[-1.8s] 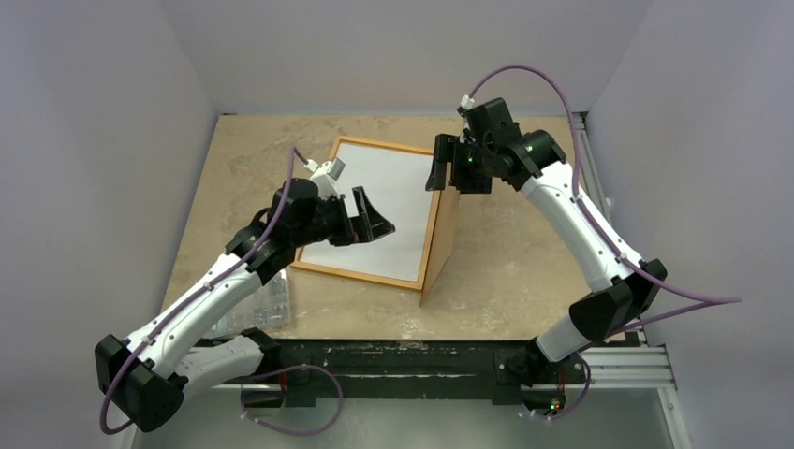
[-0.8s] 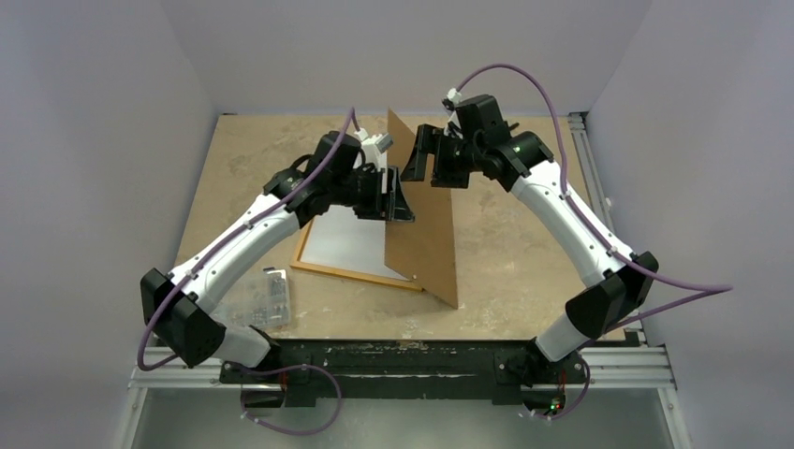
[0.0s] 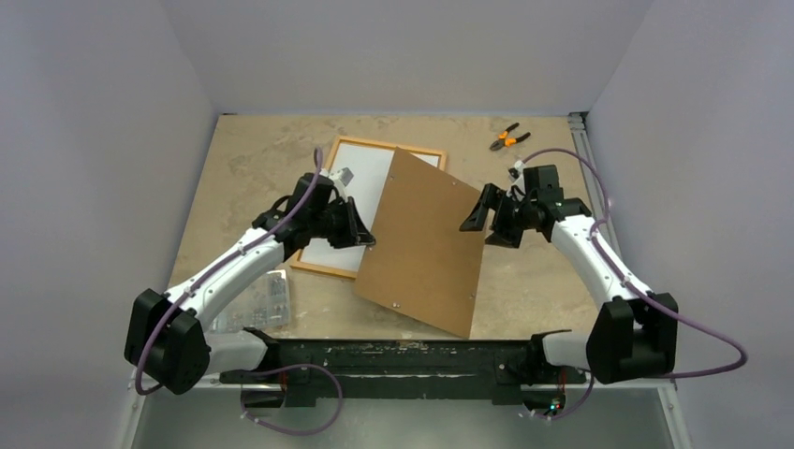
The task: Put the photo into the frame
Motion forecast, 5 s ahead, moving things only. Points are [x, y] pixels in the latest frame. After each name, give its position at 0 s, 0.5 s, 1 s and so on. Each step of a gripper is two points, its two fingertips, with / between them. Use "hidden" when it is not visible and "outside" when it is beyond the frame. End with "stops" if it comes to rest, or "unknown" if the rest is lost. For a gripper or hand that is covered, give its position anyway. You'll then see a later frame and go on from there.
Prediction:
wooden picture frame with white sheet: [376, 211] [376, 211] [376, 211] [376, 211] [376, 211] [377, 212] [381, 218] [390, 227] [390, 227] [390, 227] [403, 228]
brown backing board: [422, 242] [419, 252] [419, 253] [422, 245] [430, 233] [479, 218] [512, 208] [502, 204] [465, 199] [439, 196] [447, 204]
robot's left gripper: [373, 240]/[373, 240] [351, 251]/[369, 246] [359, 254]/[369, 251] [360, 253]/[367, 251] [363, 249]/[376, 246] [393, 256]/[406, 255] [436, 276]/[448, 276] [441, 284]/[456, 284] [350, 233]/[363, 226] [315, 262]/[328, 256] [337, 258]/[338, 258]
robot's right gripper: [462, 227]/[483, 239] [467, 244]/[487, 257] [460, 244]/[475, 257] [458, 236]/[463, 243] [464, 225]/[464, 225] [524, 179]/[524, 179] [537, 192]/[537, 192] [538, 184]/[538, 184] [497, 175]/[497, 175] [473, 171]/[473, 171] [478, 180]/[478, 180]

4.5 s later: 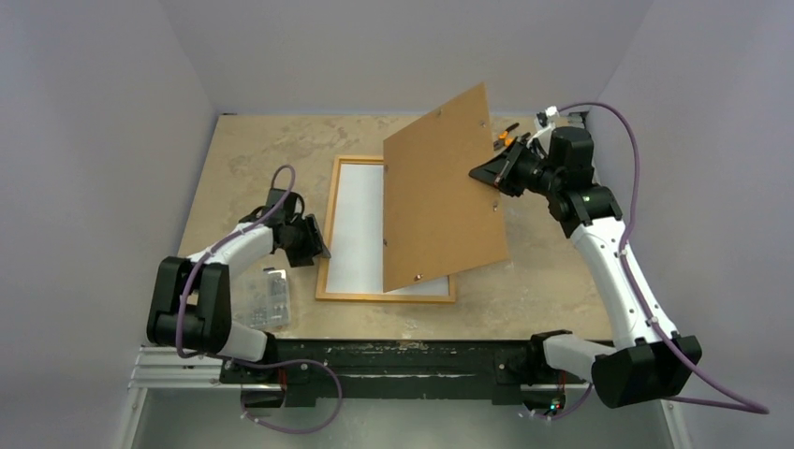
wooden picture frame with white sheet: [390, 227] [403, 228] [425, 244] [431, 253] stops
brown backing board: [439, 196] [447, 204] [448, 217] [442, 228] [437, 231] [433, 233] [432, 235] [430, 240] [430, 245] [431, 251] [428, 252]
robot's left gripper: [315, 262]/[328, 256] [337, 258]/[338, 258] [361, 273]/[362, 273] [364, 286]/[371, 284] [363, 284]/[381, 279] [353, 279]/[365, 274] [361, 277]/[367, 274] stops
robot's right gripper: [473, 171]/[473, 171] [478, 180]/[478, 180] [480, 195]/[480, 195] [473, 210]/[473, 210] [470, 218]/[470, 218] [466, 214]/[466, 214] [465, 221]/[465, 221] [464, 227]/[464, 227] [464, 231]/[465, 232] [460, 246]/[480, 257] [455, 250]/[479, 257]

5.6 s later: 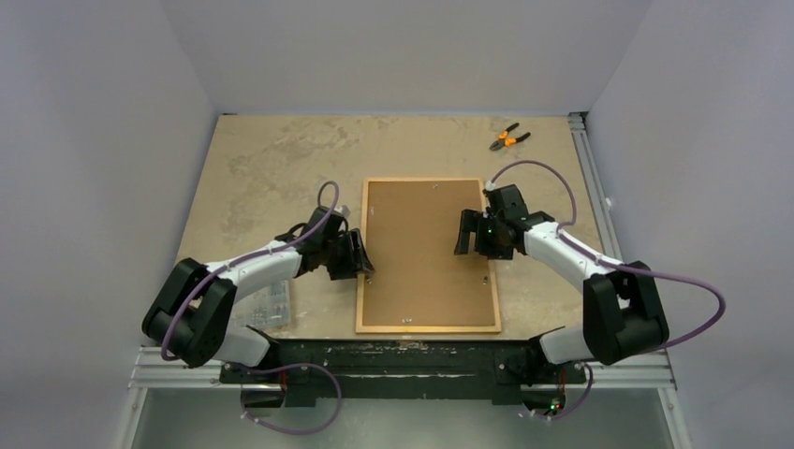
wooden picture frame with white sheet: [427, 254] [420, 255] [417, 256] stops
brown backing board: [427, 254] [420, 255] [417, 256] stops
robot's left gripper: [357, 274]/[372, 270] [345, 276]/[366, 271] [346, 275]/[367, 269] [350, 267]/[370, 262] [334, 283]/[356, 279] [338, 286]/[359, 283] [337, 283]/[358, 280] [346, 273]/[352, 272] [346, 272]/[349, 272] [343, 258]/[357, 255] [340, 255]/[354, 253]
robot's right gripper: [455, 251]/[482, 255] [454, 247]/[484, 249] [457, 255]/[486, 259] [451, 259]/[478, 263] [456, 274]/[484, 277] [472, 279]/[477, 280] [473, 279]/[475, 279] [473, 279]/[475, 279] [466, 277]/[478, 278] [452, 223]/[480, 229] [451, 213]/[475, 215]

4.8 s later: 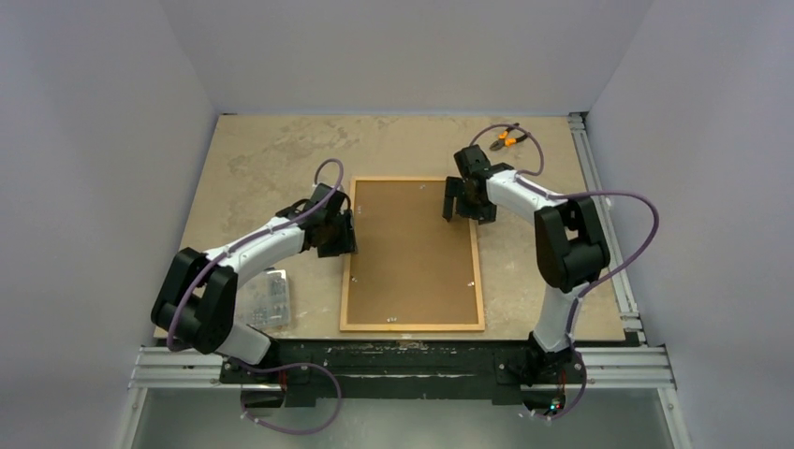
wooden picture frame with white sheet: [412, 252] [412, 252] [412, 252] [409, 256] [406, 261] [411, 270] stops
brown backing board: [412, 252] [412, 252] [412, 252] [409, 256] [406, 261] [411, 270] stops
robot's left gripper: [341, 253]/[355, 251] [340, 255]/[354, 253] [333, 246]/[355, 242] [340, 210]/[360, 206] [347, 221]/[359, 219] [350, 238]/[367, 235] [345, 232]/[367, 228] [352, 229]/[361, 228] [351, 227]/[367, 224] [357, 223]/[359, 223] [344, 234]/[365, 230]
robot's right gripper: [450, 217]/[477, 221] [462, 208]/[469, 209] [467, 209]/[468, 209] [467, 215]/[468, 215] [467, 219]/[469, 219] [472, 229]/[473, 229] [465, 229]/[477, 229] stops

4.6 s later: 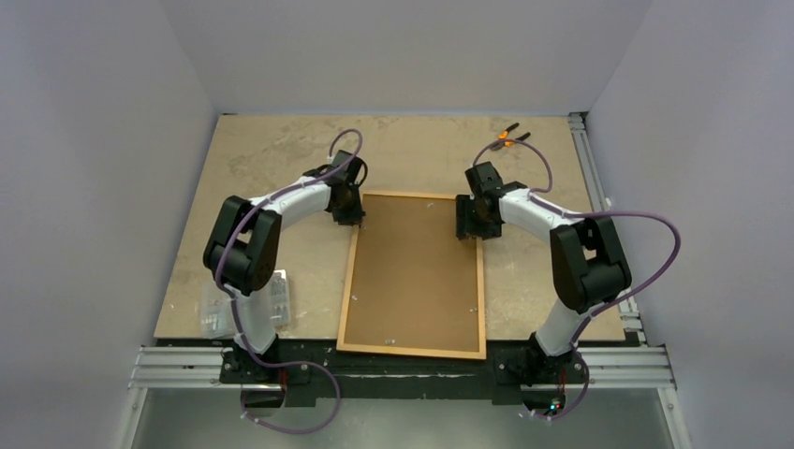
robot's left gripper: [356, 224]/[360, 223] [342, 236]/[364, 232] [338, 253]/[360, 248] [339, 254]/[359, 250] [339, 257]/[359, 253] [347, 270]/[365, 265] [357, 258]/[373, 252] [392, 206]/[410, 202] [346, 242]/[369, 238] [330, 303]/[350, 292] [341, 298]/[360, 286]
robot's right gripper: [460, 236]/[479, 237] [463, 232]/[481, 234] [472, 233]/[480, 234] [475, 233]/[479, 234] [459, 236]/[480, 240] [464, 253]/[487, 260] [456, 271]/[480, 277] [444, 287]/[467, 293] [445, 265]/[471, 272] [483, 217]/[508, 230] [484, 193]/[507, 203]

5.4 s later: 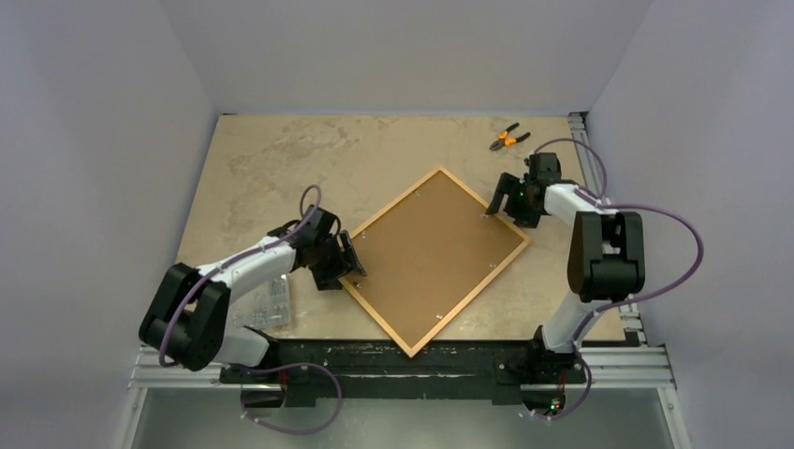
robot's left gripper: [345, 285]/[365, 274] [348, 232]/[370, 226] [333, 274]/[356, 269] [336, 271]/[358, 265] [335, 271]/[358, 265] [335, 271]/[358, 265] [335, 271]/[358, 265] [334, 270]/[356, 263] [329, 239]/[351, 232] [331, 231]/[347, 227] [336, 229]/[337, 228]
robot's right gripper: [486, 212]/[508, 223] [495, 250]/[520, 262] [490, 245]/[515, 256] [479, 255]/[504, 263] [485, 241]/[511, 247] [486, 247]/[506, 251] [498, 247]/[502, 248] [497, 246]/[502, 247] [482, 239]/[502, 243] stops

